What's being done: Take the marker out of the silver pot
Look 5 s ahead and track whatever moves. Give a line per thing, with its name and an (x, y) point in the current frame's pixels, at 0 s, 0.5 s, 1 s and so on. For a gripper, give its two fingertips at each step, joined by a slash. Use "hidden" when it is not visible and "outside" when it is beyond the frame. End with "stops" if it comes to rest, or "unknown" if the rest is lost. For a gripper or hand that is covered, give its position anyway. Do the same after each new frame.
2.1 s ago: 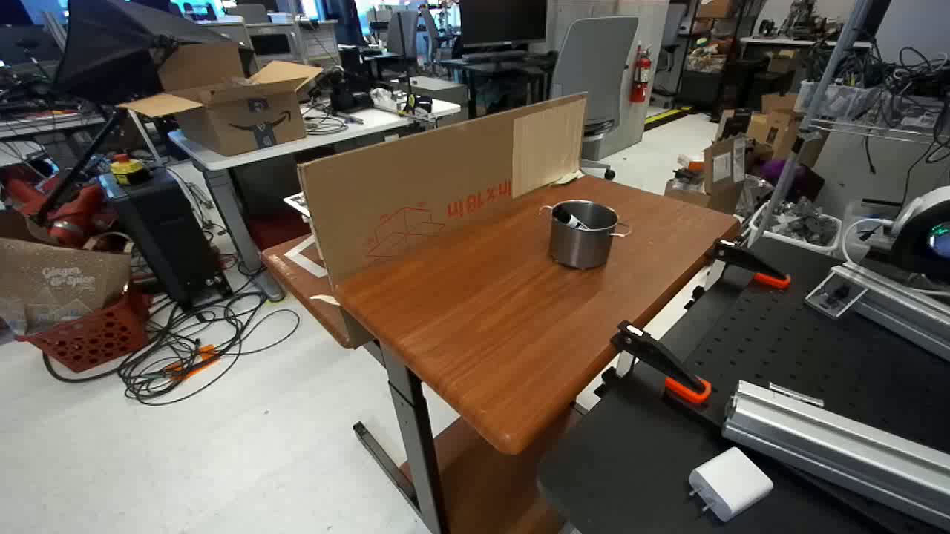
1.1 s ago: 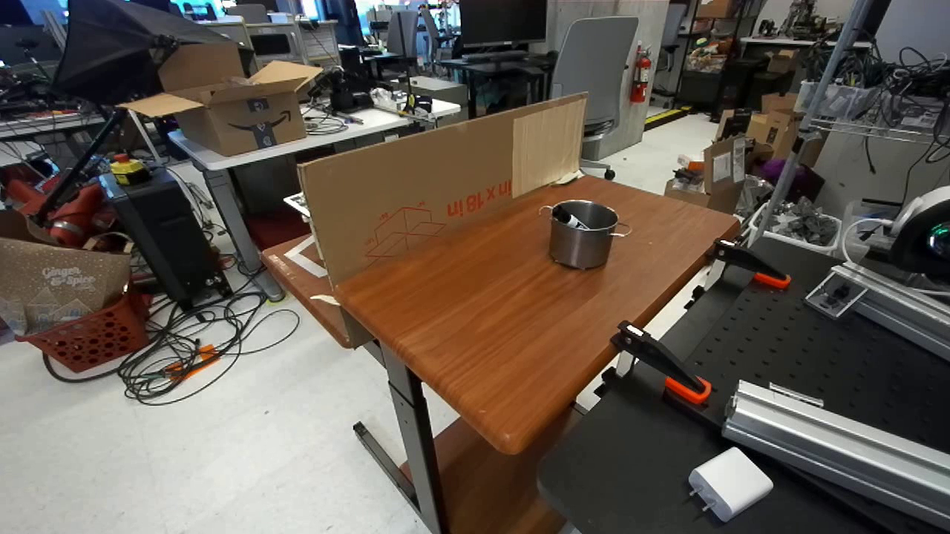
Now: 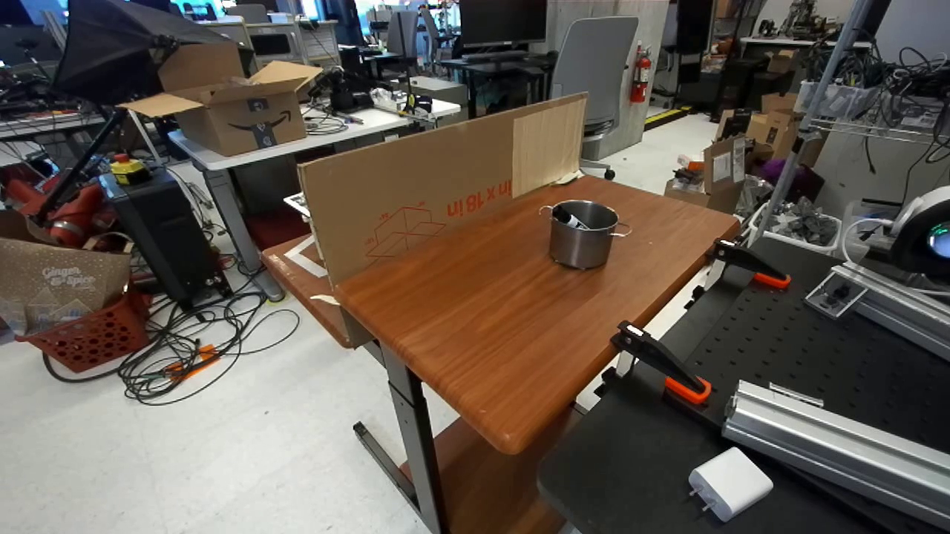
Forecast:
gripper: (694, 37)/(689, 77) (605, 76)/(613, 120) (559, 140)/(581, 182) (535, 211)/(569, 250) (525, 174)/(556, 206) (535, 174)/(566, 203) (542, 180)/(574, 205) (542, 188)/(575, 212) (544, 202)/(573, 222) (550, 215)/(559, 221) (549, 214)/(556, 219)

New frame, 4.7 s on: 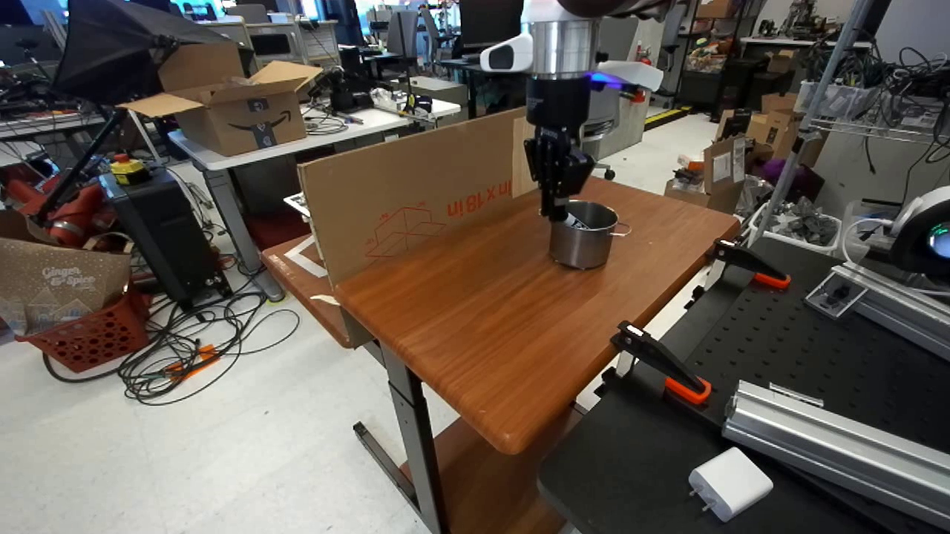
white Expo marker with black cap: (577, 230) (573, 223) (564, 195) (553, 169) (525, 187) (517, 215) (508, 243) (502, 267) (501, 273) stops
gripper: (550, 215)/(557, 220) (546, 210)/(552, 215) (534, 169)/(539, 174) (521, 148)/(527, 154) (490, 167)/(496, 173) (468, 203)/(473, 210) (460, 242)/(463, 249) (465, 273)/(468, 280) (459, 288)/(463, 296) (453, 277)/(464, 304) (448, 265)/(461, 301)

